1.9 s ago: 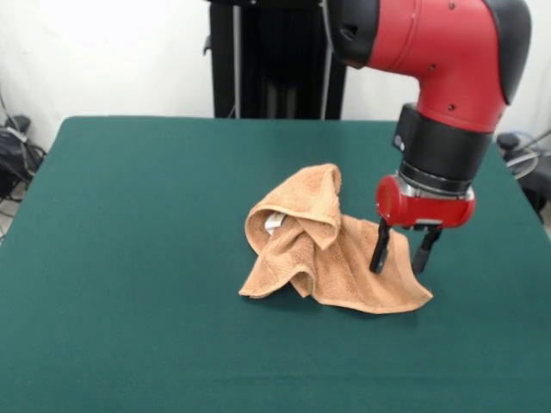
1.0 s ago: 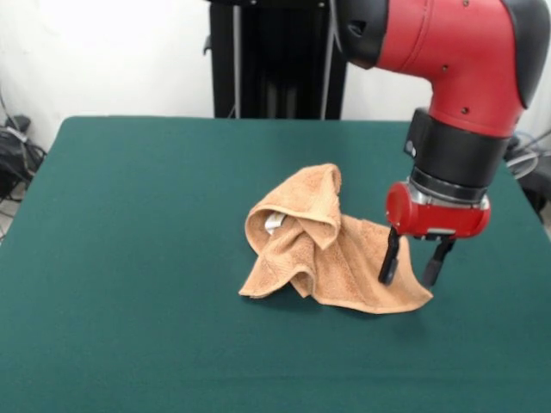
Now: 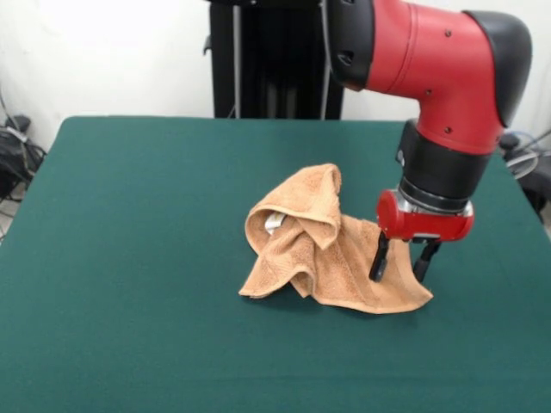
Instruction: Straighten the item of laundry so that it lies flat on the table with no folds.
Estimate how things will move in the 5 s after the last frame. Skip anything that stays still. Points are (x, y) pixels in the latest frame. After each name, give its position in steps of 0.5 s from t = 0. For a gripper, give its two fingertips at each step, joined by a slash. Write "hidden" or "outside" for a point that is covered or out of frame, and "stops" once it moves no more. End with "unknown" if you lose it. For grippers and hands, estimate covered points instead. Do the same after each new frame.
gripper: (417, 282)/(387, 282) (411, 276)/(382, 276) (416, 279)/(387, 279) (454, 283)/(424, 283) (484, 285)/(454, 285) (478, 283)/(449, 283) (460, 279)/(433, 278) (448, 275)/(422, 273) (435, 278)/(409, 275) (434, 279)/(408, 276) (435, 273)/(409, 270)

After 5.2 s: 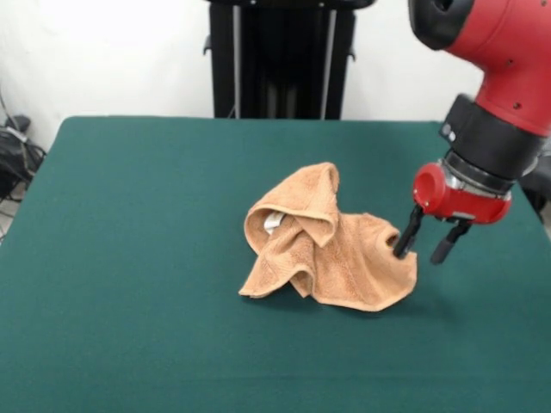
gripper: (436, 266)/(410, 263) (446, 242)/(418, 238) (448, 237)/(420, 233) (427, 248)/(396, 244) (412, 269)/(380, 265) (426, 269)/(394, 266) (428, 270)/(396, 266) (442, 269)/(410, 266) (473, 266)/(441, 263) (470, 265)/(438, 262) (451, 266)/(420, 262)

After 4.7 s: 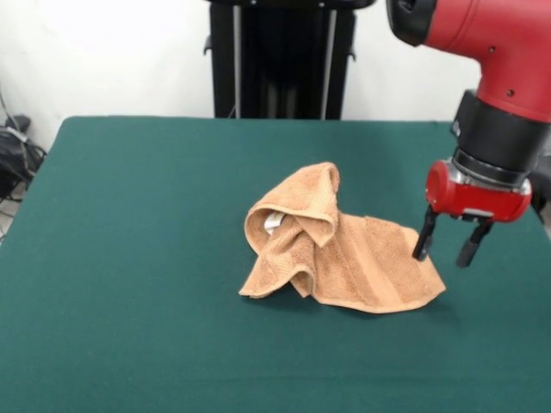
gripper: (464, 266)/(432, 262) (444, 269)/(414, 265) (430, 275)/(401, 271) (431, 282)/(403, 277) (445, 294)/(415, 288) (452, 297)/(422, 292) (442, 294)/(413, 289) (434, 295)/(405, 290) stops

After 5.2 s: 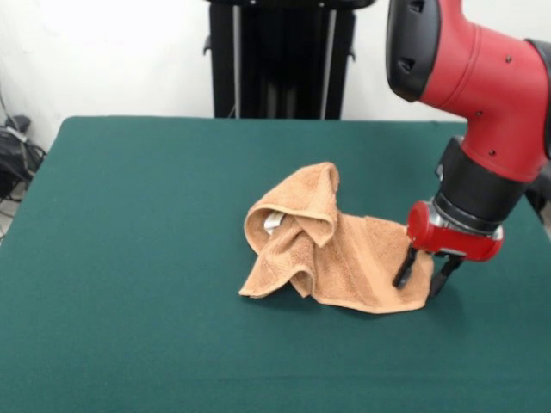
orange towel: (331, 246) (331, 246) (331, 246) (331, 248) (337, 253) (335, 262) (324, 264) (332, 254) (351, 234) (360, 215) (349, 200)
gripper: (434, 295)/(405, 290) (421, 293)/(418, 292) (420, 293)/(419, 293) (418, 293)/(418, 293) (420, 293)/(420, 292) (440, 287)/(439, 287) (396, 321)/(395, 321) (396, 309)/(395, 309) (461, 270)/(460, 270) (474, 189)/(473, 189) (445, 133)/(445, 133)

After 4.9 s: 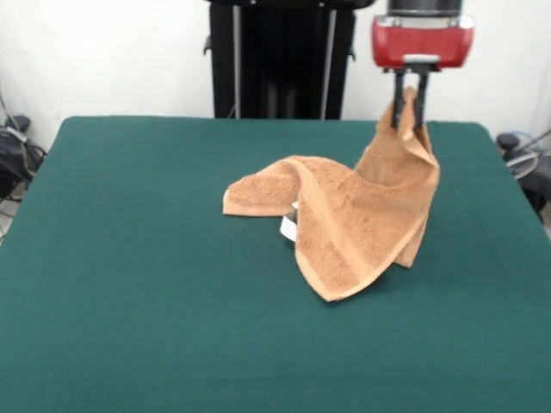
orange towel: (351, 201) (342, 194) (329, 169) (322, 161) (311, 150) (260, 123) (246, 106) (245, 74) (241, 46) (215, 49) (193, 54)
gripper: (420, 127)/(419, 127) (377, 116)/(376, 116) (352, 82)/(351, 82) (347, 69)/(347, 69) (328, 54)/(327, 54) (261, 14)/(260, 14) outside outside outside outside outside

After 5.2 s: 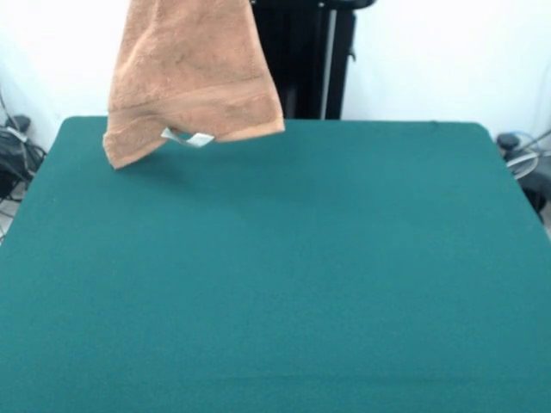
orange towel: (188, 55) (180, 39) (191, 38) (191, 57) (191, 85) (185, 114) (184, 144) (176, 168) (173, 171) (202, 154) (226, 151)

